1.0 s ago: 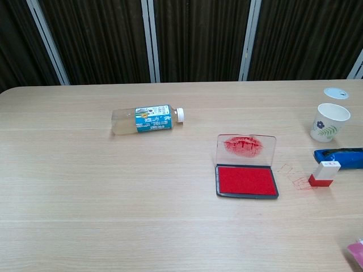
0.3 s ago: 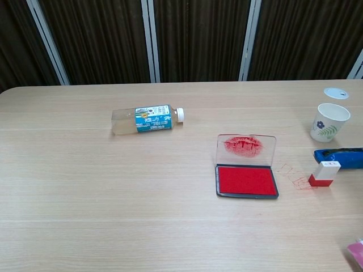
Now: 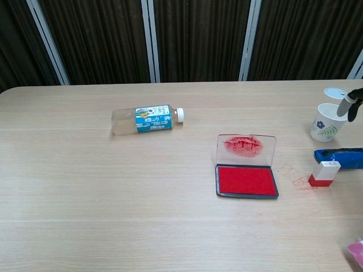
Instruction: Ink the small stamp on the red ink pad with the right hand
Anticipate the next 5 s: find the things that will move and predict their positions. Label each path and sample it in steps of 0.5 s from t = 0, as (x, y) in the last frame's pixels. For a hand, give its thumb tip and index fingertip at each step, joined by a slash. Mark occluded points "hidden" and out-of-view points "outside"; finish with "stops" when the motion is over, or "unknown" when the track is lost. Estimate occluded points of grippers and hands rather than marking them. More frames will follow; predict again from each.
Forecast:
small white and red stamp: (324, 174) (324, 174) (324, 174) (321, 172) (303, 160) (267, 156) (255, 164) (255, 169) (258, 171) (276, 143) (314, 164)
grey robot hand: (362, 136)/(340, 114) (338, 172)/(320, 147) (330, 173)/(319, 159) (322, 169)/(315, 160) (304, 158)/(299, 149) (268, 154)/(261, 146) (255, 163)/(248, 155) (252, 169)/(247, 162) (254, 172)/(248, 164) (275, 141)/(269, 133) (313, 162)/(307, 154)

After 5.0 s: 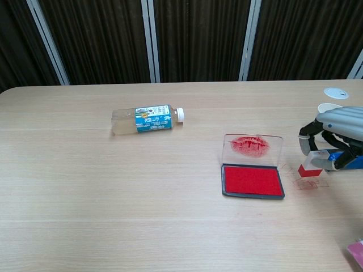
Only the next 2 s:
small white and red stamp: (314, 164) (310, 172) (309, 176) stops
grey robot hand: (313, 162)/(307, 154) (312, 170)/(306, 162) (316, 175)/(304, 162) (319, 169)/(303, 151) outside

